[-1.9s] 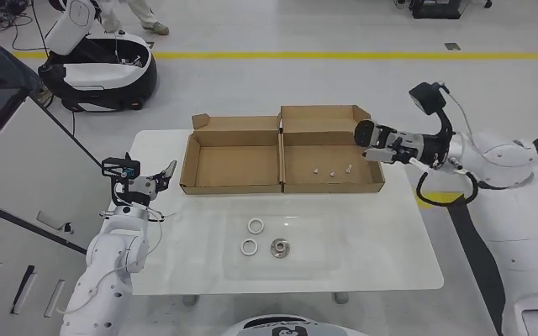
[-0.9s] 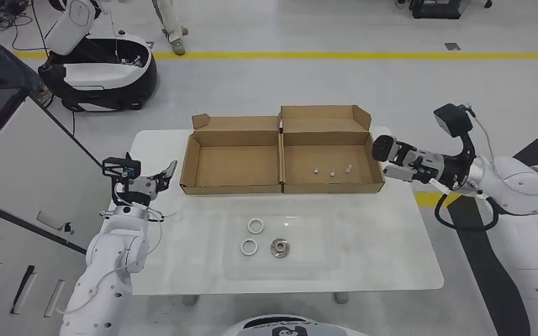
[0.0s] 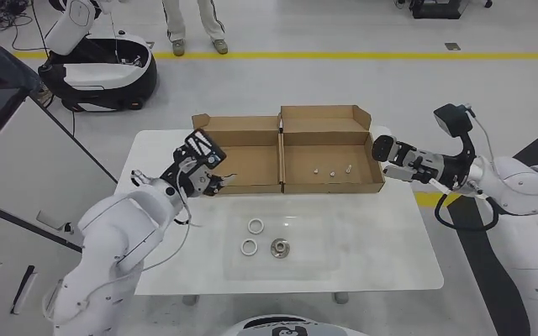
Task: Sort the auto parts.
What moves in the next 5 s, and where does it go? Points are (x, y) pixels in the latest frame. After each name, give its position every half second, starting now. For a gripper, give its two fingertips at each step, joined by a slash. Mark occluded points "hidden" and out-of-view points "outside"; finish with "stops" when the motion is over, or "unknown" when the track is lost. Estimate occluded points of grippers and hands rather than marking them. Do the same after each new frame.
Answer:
robot's left gripper: (195, 132)/(236, 179) (234, 144)/(258, 199) (254, 164)/(269, 218) (265, 187)/(275, 242) (274, 203)/(282, 254) (276, 213)/(281, 263) (277, 212)/(283, 262) (281, 213)/(284, 263) (280, 219)/(281, 263) (282, 234)/(282, 256) (280, 235)/(280, 259)

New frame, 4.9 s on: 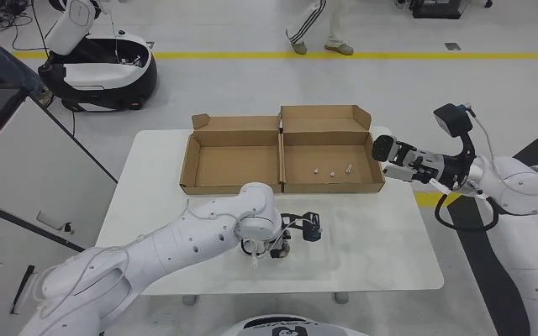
metal flange: (280, 248) (280, 248) (280, 248) (280, 244) (278, 236) (276, 224) (276, 215) (283, 212) (280, 203) (273, 197) (269, 200)
robot's left gripper: (281, 235)/(281, 259) (281, 237)/(281, 259) (281, 236)/(281, 260) (281, 241)/(281, 249) (280, 232)/(280, 240) (276, 222)/(276, 230) (280, 205)/(280, 214) (286, 210)/(285, 219) (288, 192)/(283, 203) (275, 186)/(269, 198) (275, 186)/(269, 198)

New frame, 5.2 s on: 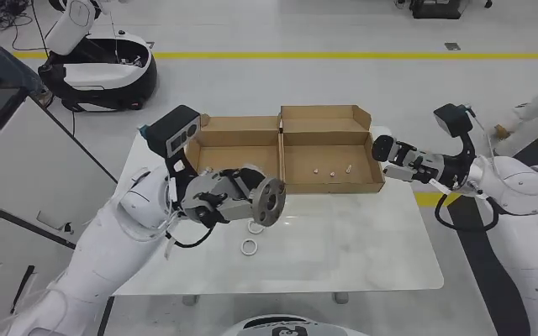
metal flange: (267, 202) (229, 192) (219, 180) (208, 177) (172, 169) (185, 176) (145, 180) (203, 159) (262, 139) (295, 117) (297, 123)
robot's left gripper: (271, 189)/(262, 202) (236, 179)/(220, 193) (216, 167)/(200, 181) (236, 169)/(223, 182) (161, 152)/(139, 167) (211, 171)/(195, 184) (158, 167)/(136, 181) (166, 157)/(145, 171) (266, 138)/(258, 144) (295, 111)/(295, 113) (293, 121)/(298, 121)

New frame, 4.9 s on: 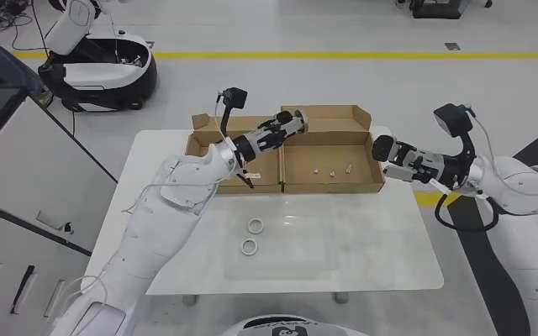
metal flange: (299, 122) (288, 129) (271, 147) (261, 157) hidden hidden hidden (254, 167) (254, 167) hidden (254, 167)
robot's left gripper: (295, 120)/(300, 121) (283, 128)/(289, 128) (264, 148)/(270, 148) (259, 156)/(266, 156) (255, 157)/(262, 158) (251, 164)/(257, 166) (235, 158)/(268, 163) (248, 138)/(284, 159) (257, 152)/(284, 191) (274, 170)/(289, 218) (284, 187)/(289, 239)

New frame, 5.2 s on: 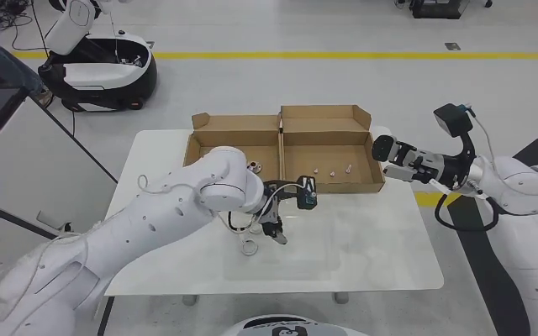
white ring: (256, 226) (256, 226) (256, 226) (256, 226) (256, 226) (257, 229) (259, 231) (264, 235) stops
robot's left gripper: (282, 194)/(282, 246) (271, 214)/(269, 237) (266, 218)/(265, 236) (263, 221)/(263, 233) (258, 221)/(258, 230) (255, 224)/(255, 228) (257, 228)/(257, 233) (268, 237)/(267, 243) (266, 223)/(264, 241) stops

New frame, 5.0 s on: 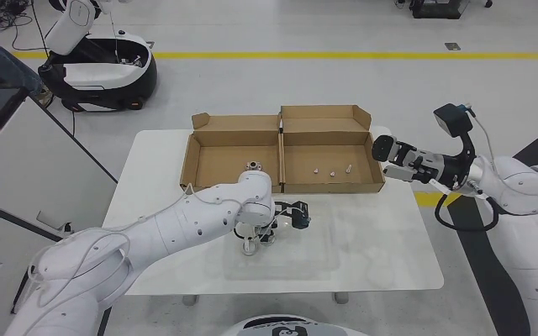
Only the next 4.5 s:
white ring: (266, 238) (266, 238) (272, 235) (281, 218) (294, 200) (284, 193) (257, 189) (234, 202) (221, 199) (209, 197)
robot's left gripper: (267, 224)/(267, 241) (267, 224)/(266, 240) (268, 230)/(268, 230) (281, 214)/(281, 215) (297, 184)/(297, 184) (291, 187)/(291, 188) (270, 166)/(270, 167) (251, 180)/(251, 181) (251, 180)/(251, 181) (214, 171)/(213, 173)

